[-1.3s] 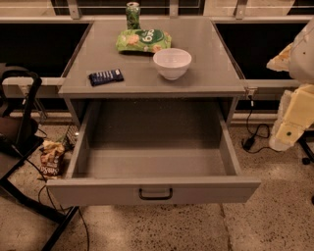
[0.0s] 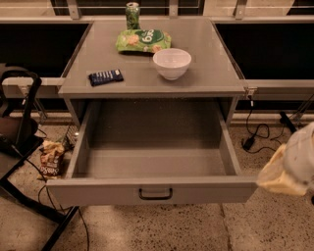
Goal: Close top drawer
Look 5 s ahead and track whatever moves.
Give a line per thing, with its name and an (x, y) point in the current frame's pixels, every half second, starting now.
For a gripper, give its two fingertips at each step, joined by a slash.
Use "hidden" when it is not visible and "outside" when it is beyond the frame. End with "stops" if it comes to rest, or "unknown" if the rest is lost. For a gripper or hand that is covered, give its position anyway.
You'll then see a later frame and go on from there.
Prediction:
grey top drawer: (154, 151) (154, 151) (154, 151) (154, 151) (154, 150) (155, 147) (154, 142) (154, 138) (154, 130) (154, 127) (154, 123)
robot gripper with yellow fingers: (257, 180)/(258, 184) (239, 209)/(239, 213) (222, 216)/(223, 220) (208, 209)/(208, 213) (203, 202)/(203, 206) (202, 200)/(202, 204) (195, 191)/(195, 195) (193, 183)/(193, 187) (193, 179)/(193, 183) (190, 168)/(190, 172) (186, 156)/(187, 160)

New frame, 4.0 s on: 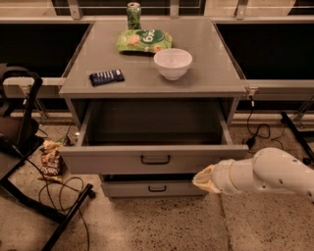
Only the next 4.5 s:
grey top drawer: (154, 130) (154, 127) (154, 123) (154, 120) (154, 120) (154, 119) (154, 116) (154, 113) stops
robot gripper with yellow fingers: (193, 179)/(193, 183) (190, 168)/(190, 172) (186, 156)/(187, 160) (184, 148)/(184, 154) (185, 146)/(183, 160) (185, 143)/(181, 165) (190, 135)/(182, 171) (193, 131)/(184, 171) (188, 142)/(185, 161) (185, 150)/(186, 153)

